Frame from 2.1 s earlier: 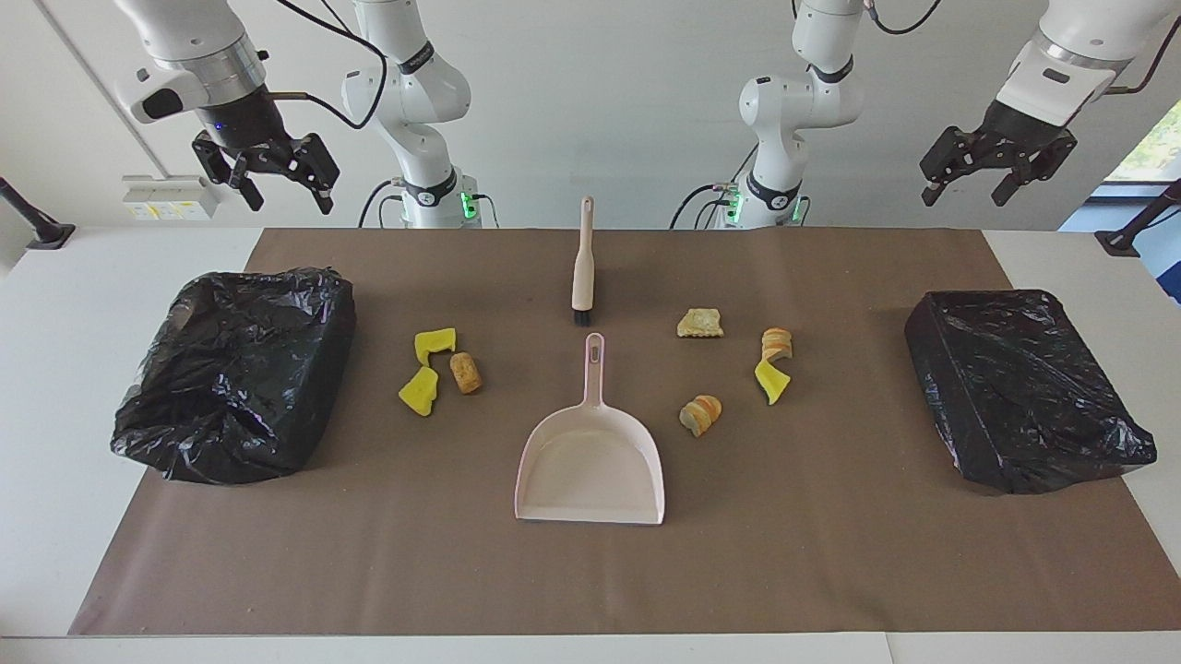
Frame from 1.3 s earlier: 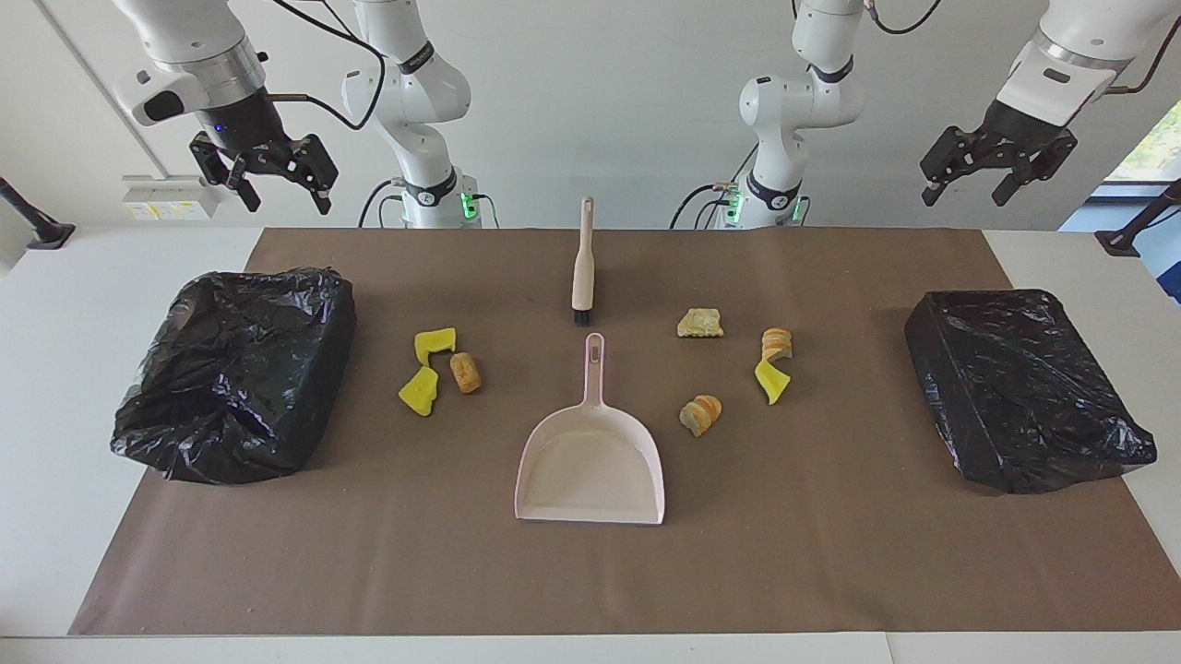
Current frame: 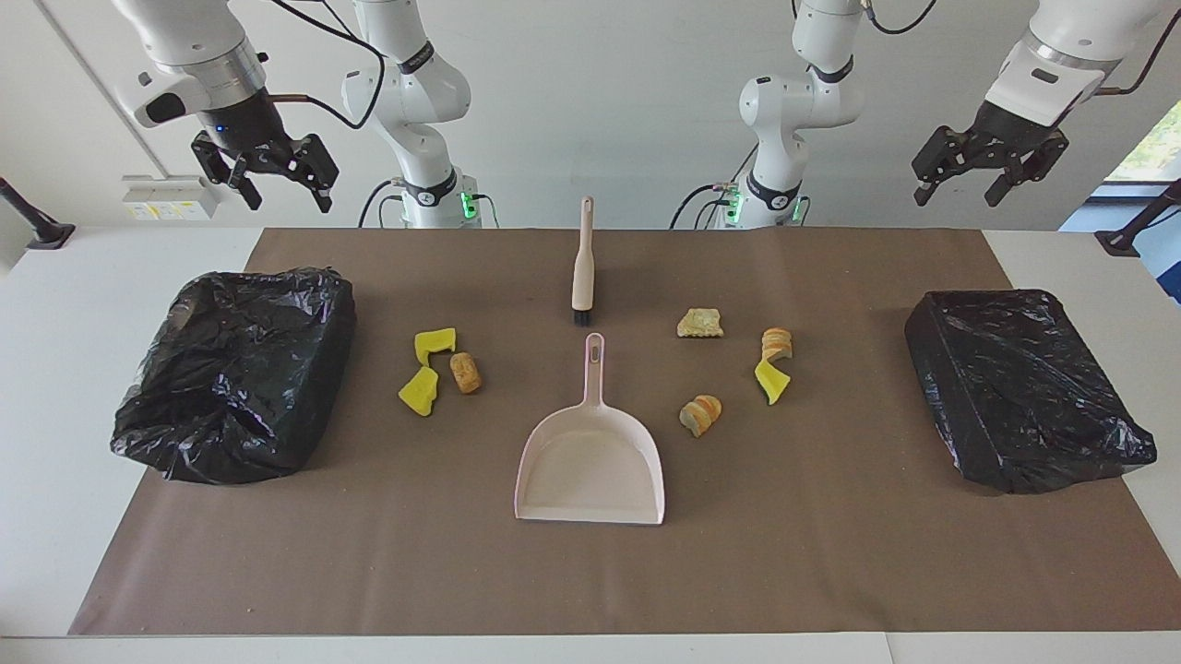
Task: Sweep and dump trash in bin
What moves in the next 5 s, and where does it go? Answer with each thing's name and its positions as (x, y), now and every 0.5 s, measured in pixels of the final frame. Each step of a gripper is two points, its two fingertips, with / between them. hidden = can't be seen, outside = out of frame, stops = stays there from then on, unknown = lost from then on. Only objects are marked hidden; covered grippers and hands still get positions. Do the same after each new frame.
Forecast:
robot's left gripper: (923, 201)/(989, 201) (926, 201)/(991, 201) (920, 202)/(986, 202) (848, 205)/(915, 212) (768, 211)/(831, 221) (664, 225)/(718, 233) (595, 235)/(641, 242) (565, 230)/(607, 237) (567, 225)/(607, 231) (582, 234)/(594, 235) (595, 235)/(607, 236)

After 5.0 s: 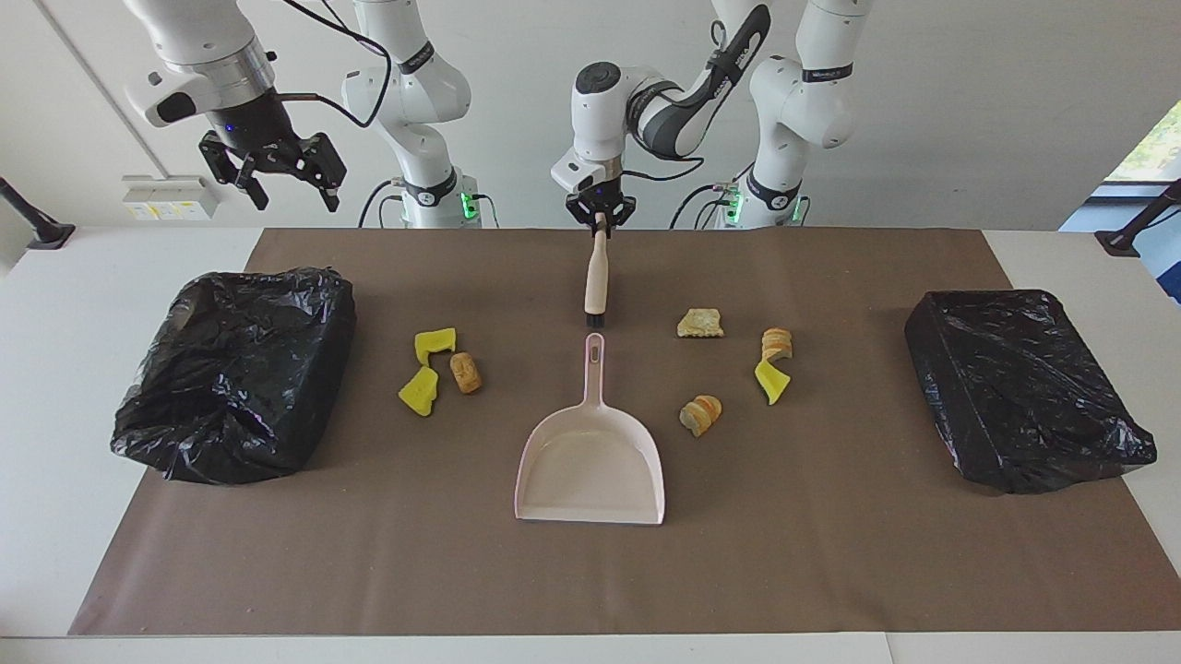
pink hand brush: (598, 267) (673, 299) (745, 328) (807, 350) (822, 350) (815, 345) (773, 338) (743, 334) (766, 344) (769, 343) (751, 338)
pink dustpan: (590, 452) (590, 452) (590, 452) (590, 452) (590, 452) (590, 452) (590, 452) (585, 450) (566, 426) (570, 377) (575, 354)
flat bread piece: (699, 323) (699, 323) (699, 323) (699, 323) (699, 323) (699, 323) (695, 321) (677, 315) stops
croissant piece: (777, 343) (777, 343) (777, 343) (777, 343) (777, 343) (777, 343) (746, 342) (713, 339) stops
yellow sponge piece: (771, 380) (771, 380) (771, 380) (771, 380) (771, 380) (771, 380) (754, 380) (718, 380) stops
robot's left gripper: (594, 235)/(606, 236) (653, 260)/(666, 258) (720, 288)/(733, 285) (778, 305)/(791, 301) (797, 305)/(810, 303) (791, 299)/(804, 296) (754, 290)/(767, 289) (726, 288)/(739, 288) (750, 297)/(763, 296) (753, 297)/(766, 295) (735, 291)/(748, 289)
robot's right gripper: (267, 206)/(333, 208) (267, 206)/(333, 208) (267, 206)/(333, 208) (270, 200)/(335, 201) (427, 286)/(487, 286) (549, 377)/(603, 380) (569, 381)/(620, 383) (567, 379)/(591, 379) (520, 356)/(537, 350) (509, 337)/(519, 323) (505, 338)/(510, 323)

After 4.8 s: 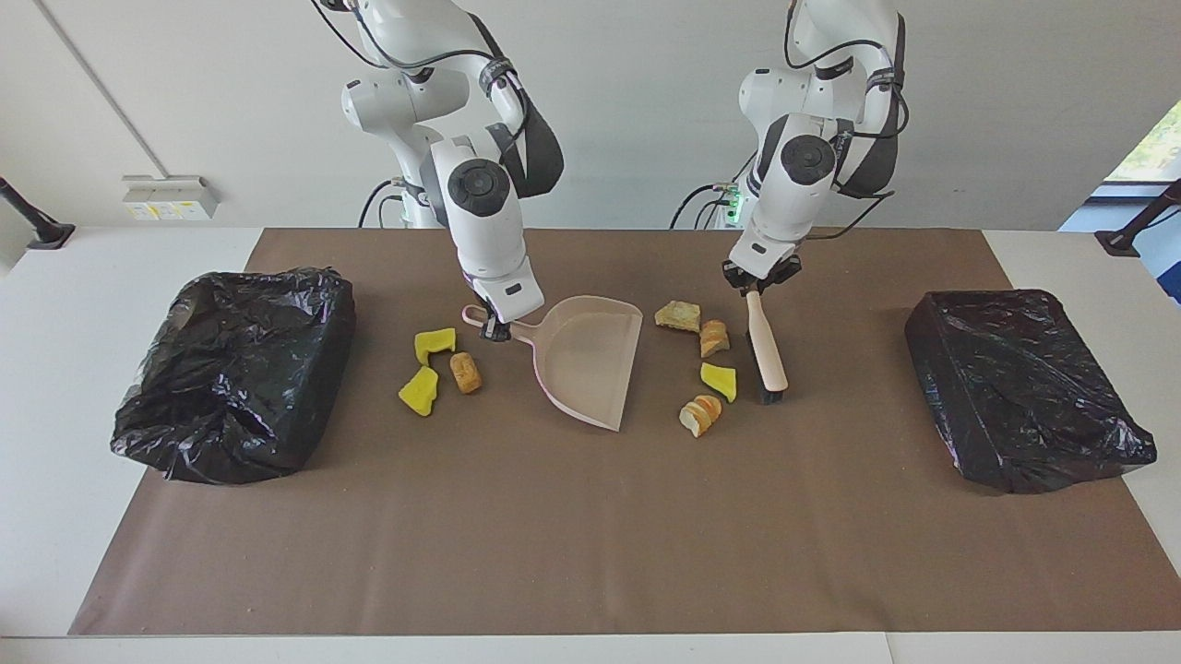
pink hand brush: (762, 341) (730, 331) (713, 332) (666, 317) (613, 292) (624, 276) (656, 267) (665, 269) (646, 280) (638, 303) (611, 316)
flat bread piece: (677, 315) (672, 314) (662, 310) (641, 296) (623, 296) (613, 304) (603, 308) (596, 304) stops
croissant piece: (714, 339) (704, 338) (686, 339) (647, 328) (636, 299) (638, 292) (638, 293) (637, 293) (630, 298) (625, 313) (599, 322)
yellow sponge piece: (720, 380) (715, 380) (700, 385) (663, 390) (614, 372) (602, 367) stops
robot's left gripper: (744, 294)/(757, 292) (713, 284)/(726, 283) (696, 288)/(708, 287) (654, 281)/(666, 281) (606, 250)/(618, 252) (600, 237)/(613, 238) (635, 227)/(647, 224) (634, 231)/(644, 226) (611, 250)/(620, 245) (610, 279)/(620, 275) (573, 276)/(584, 274)

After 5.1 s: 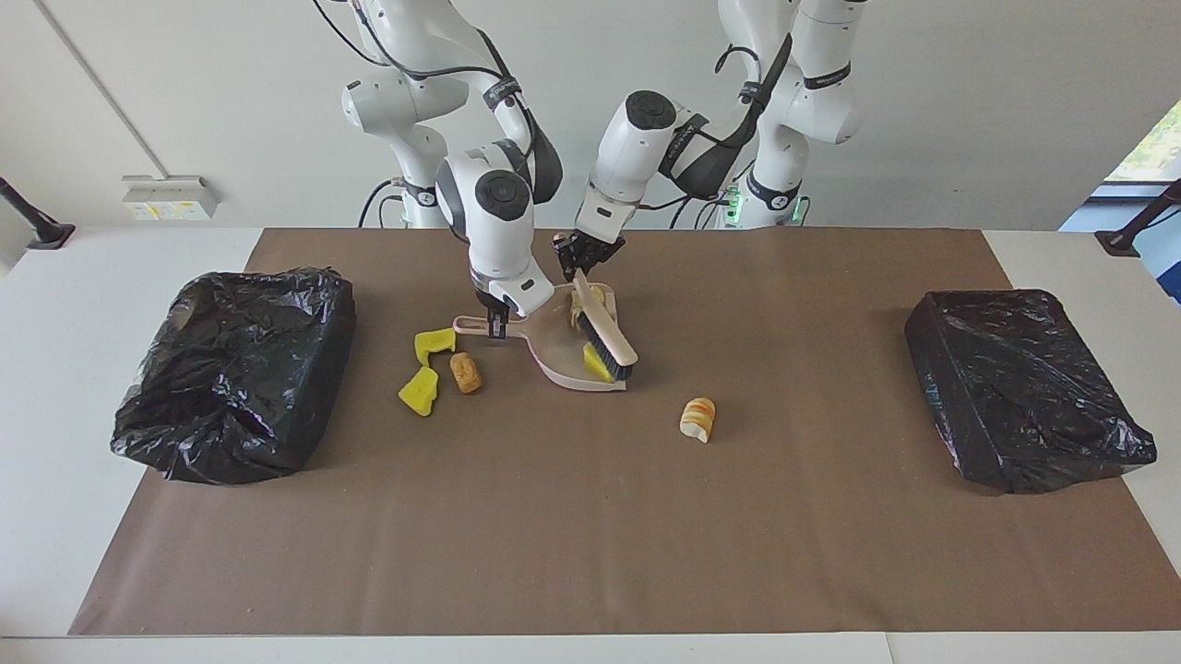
pink hand brush: (602, 319) (624, 337) (691, 377) (755, 417) (748, 410) (702, 376) (654, 339) (610, 305) (601, 299) (604, 302) (636, 319)
pink dustpan: (565, 336) (565, 336) (565, 336) (565, 336) (563, 337) (559, 336) (555, 335) (552, 334) (544, 337) (534, 342) (499, 349)
flat bread piece: (587, 303) (587, 303) (587, 303) (587, 303) (590, 304) (589, 303) (586, 302) (573, 300) (560, 303) (550, 309) (517, 311)
croissant piece: (590, 325) (596, 338) (627, 349) (657, 360) (656, 359) (647, 348) (630, 327) (593, 304) (579, 305) (578, 311) (580, 340)
yellow sponge piece: (598, 361) (607, 365) (627, 385) (646, 404) (645, 403) (632, 394) (610, 383) (585, 371) (575, 374) (565, 382) (527, 389)
striped croissant piece: (697, 419) (697, 419) (697, 419) (697, 419) (694, 416) (663, 389) (626, 356) (584, 322) (573, 326) (575, 342) (576, 376)
robot's left gripper: (568, 278)/(580, 276) (588, 294)/(600, 292) (655, 336)/(668, 334) (742, 365)/(756, 366) (757, 363)/(770, 367) (729, 345)/(741, 349) (671, 298)/(682, 304) (622, 263)/(633, 268) (609, 256)/(620, 260) (600, 257)/(613, 260) (630, 281)/(643, 281)
robot's right gripper: (498, 338)/(499, 323) (498, 338)/(499, 323) (498, 338)/(499, 323) (498, 337)/(499, 323) (498, 330)/(501, 316) (500, 325)/(504, 311) (491, 319)/(496, 305) (488, 318)/(493, 304) (488, 318)/(493, 304) (476, 323)/(481, 309) (420, 334)/(425, 318)

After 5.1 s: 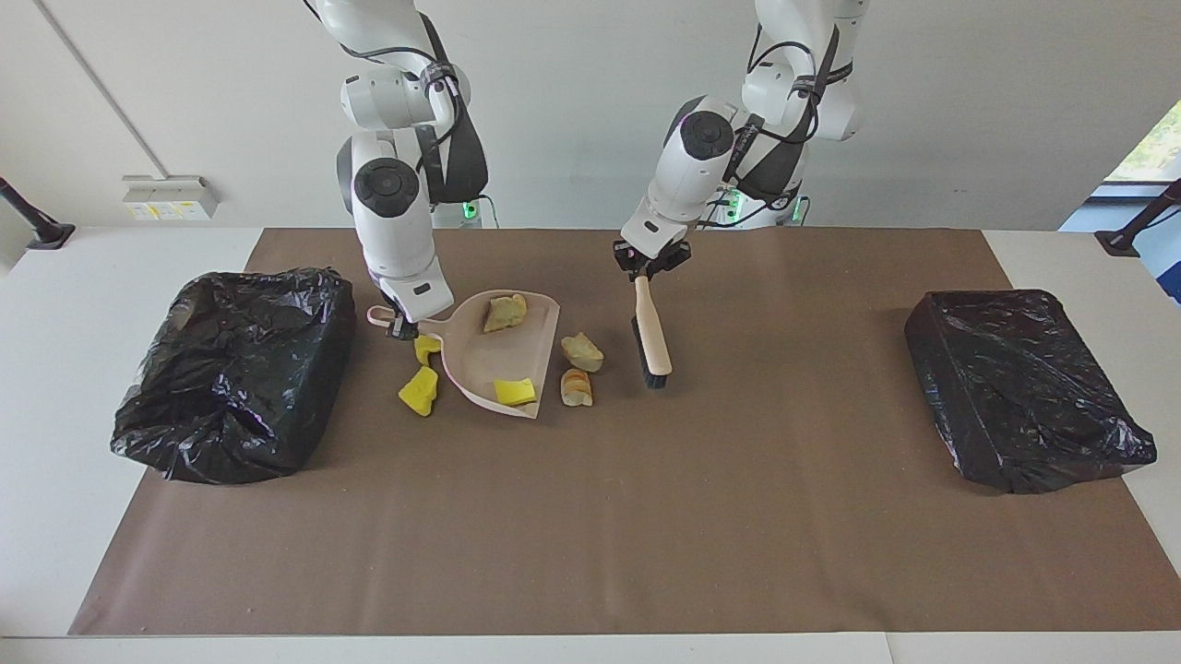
pink hand brush: (648, 325) (644, 317) (663, 334) (672, 345) (668, 347) (659, 345) (632, 338) (591, 316) (576, 306) (586, 308) (628, 329)
pink dustpan: (487, 350) (462, 353) (475, 346) (483, 339) (473, 342) (504, 344) (537, 343) (541, 343) (542, 344) (546, 346) (556, 348)
flat bread piece: (506, 312) (480, 318) (492, 312) (498, 304) (489, 303) (522, 305) (563, 308) (571, 306) (577, 308) stops
croissant piece: (581, 350) (613, 345) (613, 345) (613, 345) (613, 345) (612, 344) (609, 340) (592, 327) stops
yellow sponge piece: (515, 391) (496, 394) (515, 386) (526, 377) (515, 380) (541, 383) (566, 382) stops
striped croissant piece: (576, 387) (576, 387) (576, 387) (576, 387) (576, 387) (583, 387) (603, 387) (592, 376) (606, 382) (612, 387) (620, 389)
robot's left gripper: (632, 279)/(645, 279) (628, 273)/(640, 273) (658, 292)/(670, 291) (652, 306)/(664, 305) (648, 304)/(660, 303) (648, 304)/(660, 303) (629, 297)/(641, 298) (595, 274)/(607, 277) (577, 263)/(589, 267) (585, 265)/(597, 269) (617, 277)/(629, 281)
robot's right gripper: (414, 335)/(419, 319) (390, 340)/(395, 325) (410, 346)/(412, 331) (409, 330)/(411, 314) (412, 326)/(414, 310) (436, 326)/(440, 311) (472, 322)/(476, 308) (477, 320)/(482, 306) (480, 319)/(485, 305) (482, 322)/(487, 307) (483, 329)/(489, 315)

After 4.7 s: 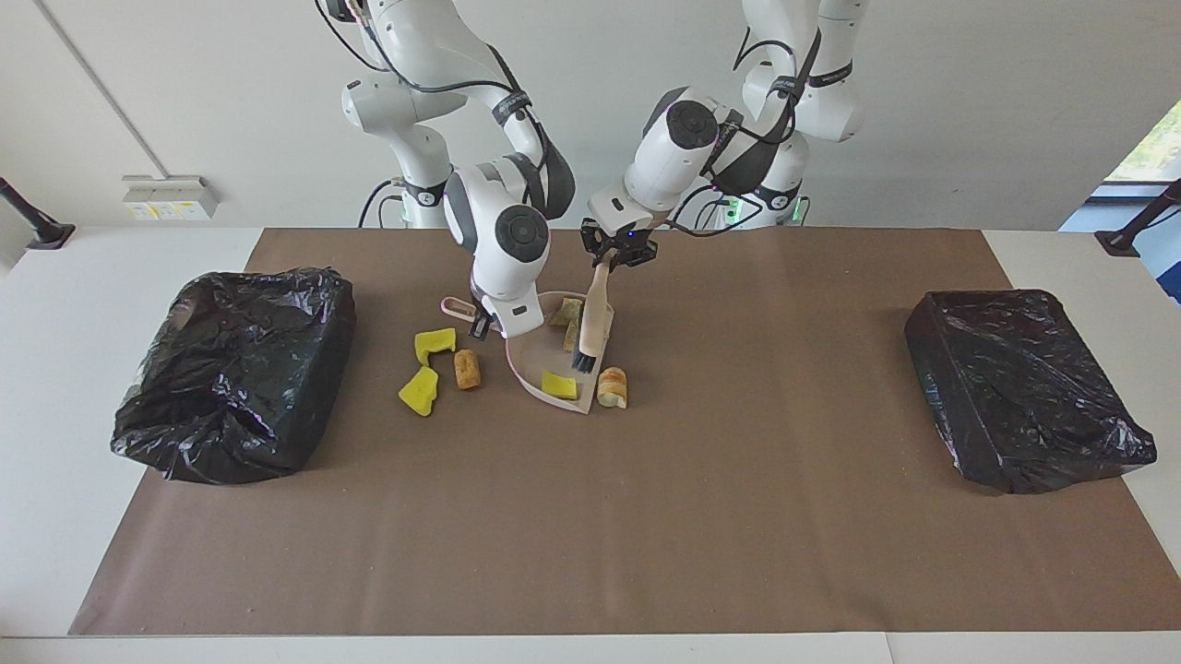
pink hand brush: (592, 310) (647, 339) (681, 363) (655, 350) (612, 325) (628, 326) (620, 299) (612, 263) (607, 253) stops
pink dustpan: (548, 347) (560, 348) (555, 349) (549, 349) (548, 349) (542, 349) (474, 352) (306, 331) (190, 319) (189, 326) (164, 323)
flat bread piece: (574, 312) (586, 312) (580, 313) (573, 314) (566, 311) (558, 310) (498, 314) (349, 294) (239, 282) (246, 288) (221, 288)
croissant piece: (583, 332) (596, 332) (592, 332) (586, 333) (575, 330) (567, 330) (501, 335) (343, 316) (237, 303) (251, 310) (225, 295)
yellow sponge piece: (559, 386) (572, 386) (571, 386) (566, 386) (556, 378) (544, 378) (463, 385) (283, 366) (188, 353) (243, 367) (255, 382)
striped croissant piece: (613, 387) (624, 390) (629, 391) (618, 382) (557, 359) (533, 354) (462, 358) (293, 337) (184, 326) (224, 341) (280, 338)
robot's left gripper: (595, 266)/(608, 270) (642, 289)/(655, 294) (694, 327)/(706, 331) (674, 305)/(685, 311) (626, 277)/(637, 284) (634, 279)/(645, 284) (619, 257)/(632, 258) (602, 221)/(613, 221) (598, 216)/(609, 216) (597, 218)/(612, 218) (600, 235)/(643, 237)
robot's right gripper: (480, 327)/(486, 312) (492, 332)/(498, 318) (494, 331)/(499, 316) (482, 332)/(487, 318) (482, 331)/(486, 317) (478, 329)/(483, 315) (406, 327)/(415, 313) (226, 289)/(242, 275) (70, 286)/(82, 270) (95, 314)/(98, 295) (73, 274)/(80, 257)

